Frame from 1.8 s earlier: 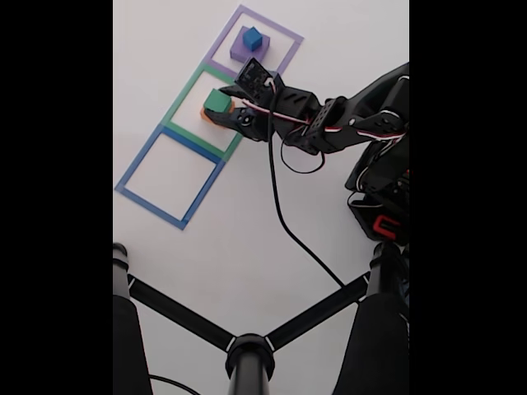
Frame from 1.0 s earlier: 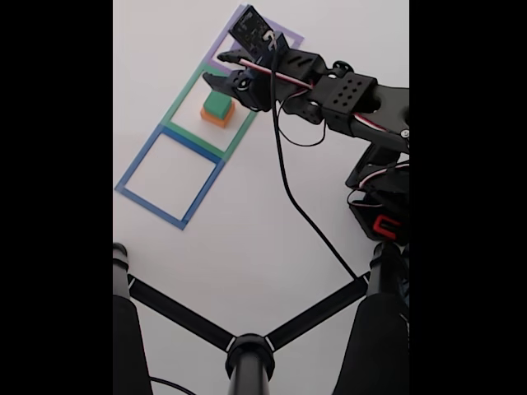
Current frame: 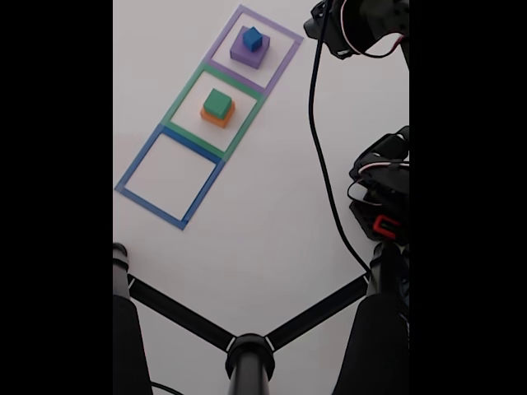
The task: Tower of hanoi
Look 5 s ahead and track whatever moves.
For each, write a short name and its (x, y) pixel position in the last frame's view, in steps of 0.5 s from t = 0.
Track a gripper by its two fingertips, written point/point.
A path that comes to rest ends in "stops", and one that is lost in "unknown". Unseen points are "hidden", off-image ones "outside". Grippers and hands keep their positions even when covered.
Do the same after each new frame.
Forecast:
small blue cube: (252, 39) (252, 39) (252, 39) (252, 39) (252, 39) (253, 37) (249, 35) (255, 25) (262, 30) (272, 57) (236, 82)
black robot gripper: (313, 14)/(306, 26) (287, 26)/(260, 46) (274, 23)/(239, 48) (268, 26)/(234, 51) (264, 31)/(236, 52) (260, 33)/(245, 45) (257, 30)/(240, 42) (262, 20)/(247, 35) (268, 25)/(255, 43) (278, 51)/(267, 72) (244, 73)/(231, 95)

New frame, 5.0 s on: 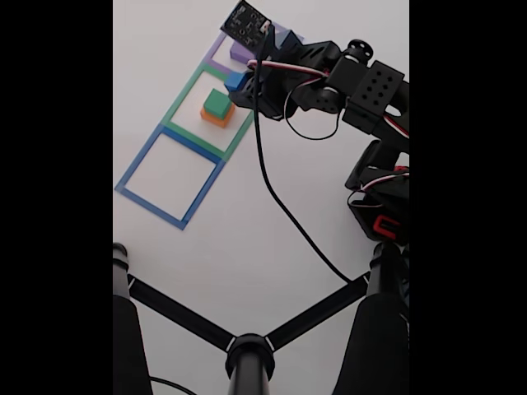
small blue cube: (236, 82) (229, 88) (222, 95) (218, 96) stops
black robot gripper: (244, 73)/(231, 95) (236, 79)/(223, 99) (227, 86)/(215, 104) (223, 86)/(211, 104) (222, 81)/(205, 105) (238, 68)/(219, 97) (282, 39)/(267, 61) (326, 10)/(315, 25) (323, 12)/(303, 31) (307, 22)/(276, 47) (291, 32)/(249, 63)

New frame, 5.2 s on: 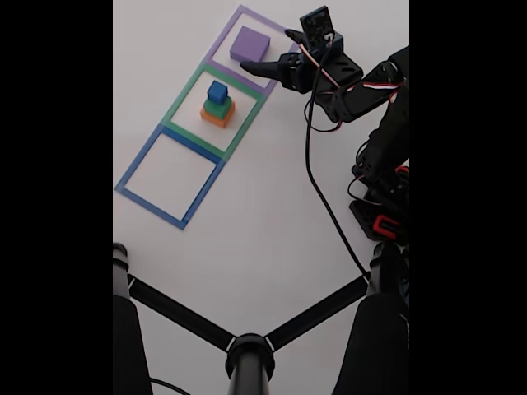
large purple block: (249, 47) (249, 47) (249, 47) (249, 45) (249, 43) hidden hidden hidden (251, 77) (231, 125) (201, 161)
black robot gripper: (286, 31)/(241, 64) (278, 30)/(235, 63) (271, 30)/(230, 63) (267, 31)/(230, 59) (265, 29)/(234, 49) (263, 16)/(231, 28) (260, 3)/(229, 8) (270, 14)/(238, 47) (268, 45)/(243, 102) (241, 95)/(227, 150) (208, 139)/(199, 182)

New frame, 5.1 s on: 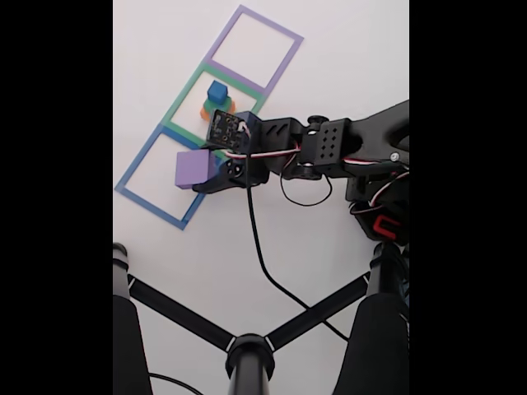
large purple block: (195, 169) (177, 170) (171, 171) stops
black robot gripper: (202, 147)/(194, 188) (183, 149)/(175, 189) (177, 151)/(170, 190) (177, 149)/(171, 189) (178, 131)/(172, 158) (227, 88)/(221, 105) (296, 40)/(291, 53) (281, 49)/(255, 83) (246, 63)/(219, 102) (232, 71)/(208, 109) (225, 73)/(200, 110)

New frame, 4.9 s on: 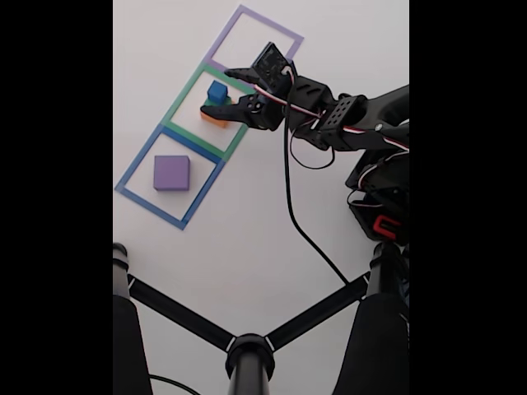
small blue cube: (217, 92) (217, 92) (217, 92) (212, 82) (217, 72) (254, 72) (239, 106) (221, 139) (193, 160) (179, 163) (168, 166)
black robot gripper: (226, 72)/(201, 109) (221, 80)/(198, 117) (222, 81)/(209, 100) (218, 71)/(204, 91) (224, 61)/(209, 83) (262, 59)/(245, 88) (244, 94)/(233, 123) (224, 128)/(217, 155) (197, 148)/(189, 172) (181, 151)/(174, 174) (169, 153)/(162, 175)

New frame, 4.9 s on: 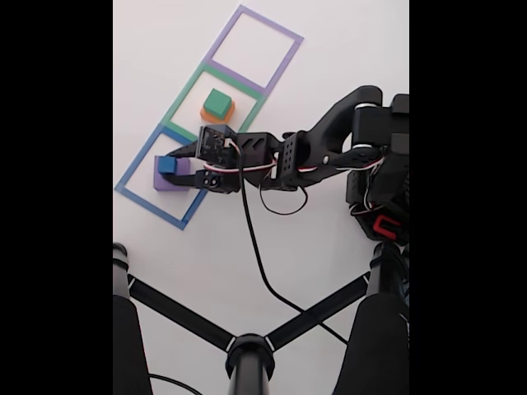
black robot gripper: (169, 154)/(162, 175) (170, 149)/(162, 174) (170, 143)/(163, 174) (171, 138)/(163, 173) (218, 99)/(212, 123) (268, 67)/(262, 81) (285, 57)/(271, 77) (267, 61)/(243, 94) (250, 69)/(225, 106) (234, 77)/(208, 118) (224, 82)/(201, 124)

